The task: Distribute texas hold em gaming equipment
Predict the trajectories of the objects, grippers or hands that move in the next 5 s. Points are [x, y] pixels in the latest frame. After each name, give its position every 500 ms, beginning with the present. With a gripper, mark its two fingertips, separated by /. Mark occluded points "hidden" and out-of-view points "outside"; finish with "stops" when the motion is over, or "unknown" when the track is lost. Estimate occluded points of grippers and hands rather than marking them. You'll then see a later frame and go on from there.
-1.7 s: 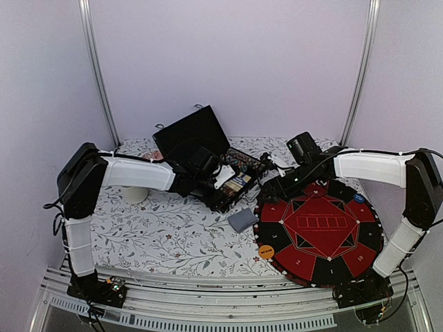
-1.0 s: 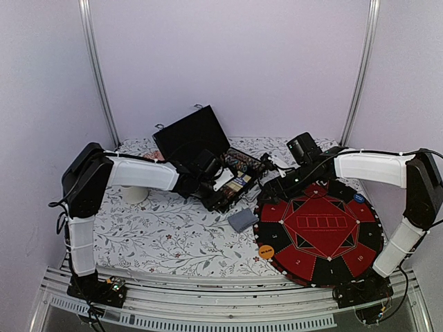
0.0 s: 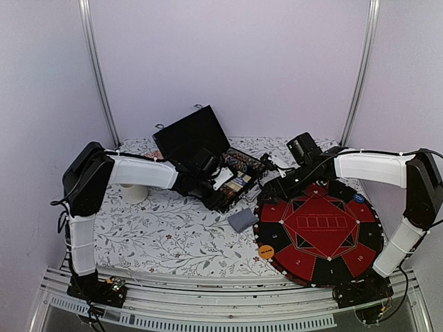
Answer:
robot's left gripper: [213, 189]/[223, 203] [212, 188]/[223, 202] [214, 190]/[221, 199] [216, 193]/[217, 194] [216, 188]/[216, 188] [215, 189]/[215, 189] [212, 193]/[213, 193] [214, 190]/[221, 198] [216, 193]/[222, 200] stops

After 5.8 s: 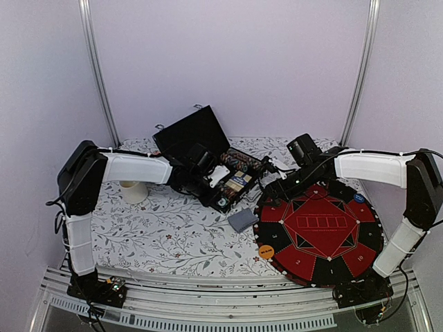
robot's left gripper: [219, 199]/[220, 200] [220, 199]/[221, 200] [219, 199]/[220, 199] [219, 200]/[219, 200] [219, 199]/[219, 199] [205, 172]/[215, 179] [197, 179]/[210, 187] stops
robot's right gripper: [260, 203]/[275, 195] [243, 192]/[252, 187] [231, 190]/[235, 189] [224, 200]/[226, 201] [225, 201]/[226, 201] [233, 173]/[233, 172] [239, 182]/[238, 181] [238, 192]/[238, 191] [238, 195]/[237, 194] [235, 193]/[232, 188] [234, 193]/[226, 181]

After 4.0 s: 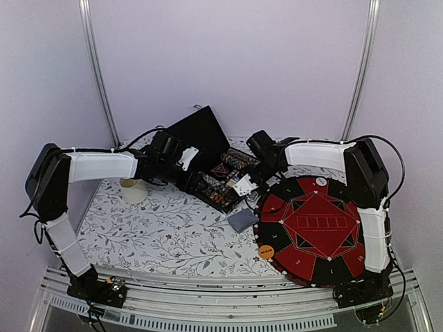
robot's left gripper: [194, 179]/[207, 187] [194, 179]/[207, 187] [195, 180]/[207, 188] [208, 181]/[224, 194] [212, 192]/[226, 203] [210, 193]/[221, 201] [209, 193]/[221, 201] [212, 192]/[221, 200] [209, 192]/[217, 198] [209, 190]/[220, 199] [212, 187]/[220, 195]
robot's right gripper: [238, 195]/[237, 194] [235, 193]/[232, 188] [234, 193]/[226, 181] [248, 160]/[255, 128] [259, 165]/[274, 139] [260, 167]/[275, 141] [260, 168]/[274, 142] stops

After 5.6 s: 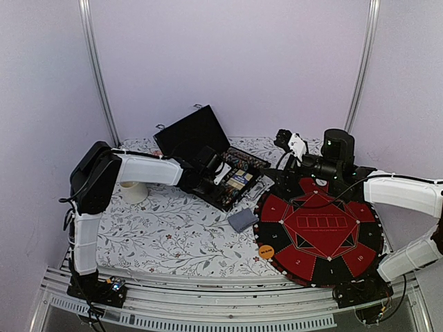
blue poker chip: hidden hidden hidden hidden [215, 191] [218, 185] [228, 184] [240, 191] [252, 197] [274, 206] [281, 213]
robot's left gripper: [210, 187]/[219, 196] [212, 187]/[215, 189] [214, 187]/[216, 189] [213, 186]/[215, 188] [211, 185]/[213, 185] [217, 177]/[218, 177] [220, 170]/[220, 171] [221, 173]/[222, 173] [244, 184]/[244, 185] [264, 197]/[264, 197] [259, 179]/[259, 179]
robot's right gripper: [261, 170]/[274, 143] [261, 170]/[274, 143] [262, 168]/[275, 141] [261, 170]/[275, 143] [256, 178]/[267, 151] [232, 185]/[236, 174] [223, 186]/[223, 182] [223, 189]/[223, 188] [246, 199]/[247, 198] [278, 212]/[279, 212] [282, 215]/[289, 216]

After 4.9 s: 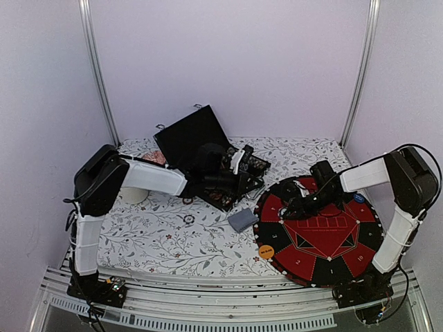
green poker chip: hidden hidden [248, 176] [248, 176] [248, 176] [266, 184] [275, 203] [273, 209] [273, 209] [274, 214] [276, 223]
robot's left gripper: [260, 183]/[260, 184] [253, 182]/[254, 183] [251, 179]/[251, 179] [251, 179]/[251, 180] [251, 181]/[251, 181] [244, 167]/[252, 182] [231, 169]/[245, 182] [228, 174]/[241, 188] [223, 169]/[236, 185] [220, 171]/[233, 185] [219, 170]/[232, 185]
robot's right gripper: [284, 217]/[286, 217] [286, 189]/[296, 188] [257, 174]/[257, 167] [252, 177]/[252, 175] [251, 176]/[251, 176] [267, 178]/[267, 178] [279, 203]/[279, 203] [277, 205]/[285, 206] [267, 207]/[281, 197] [267, 211]/[273, 205] [269, 219]/[276, 213]

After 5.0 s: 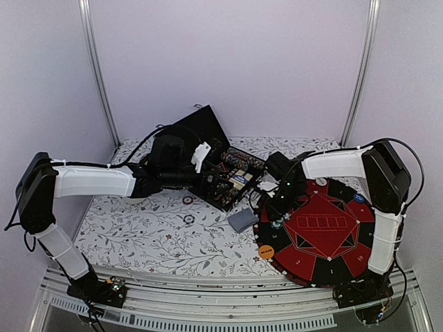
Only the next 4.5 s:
robot's left gripper: [219, 170]/[232, 185] [218, 171]/[231, 186] [216, 170]/[230, 185] [214, 171]/[227, 185] [211, 172]/[225, 186] [209, 171]/[224, 185] [209, 171]/[223, 185] stops
robot's right gripper: [269, 220]/[277, 213] [271, 223]/[284, 211] [269, 231]/[278, 222] [269, 231]/[279, 221] [272, 228]/[278, 222] [282, 215]/[289, 210] [277, 221]/[295, 207] [278, 220]/[289, 212] [278, 220]/[290, 214] [281, 221]/[292, 215]

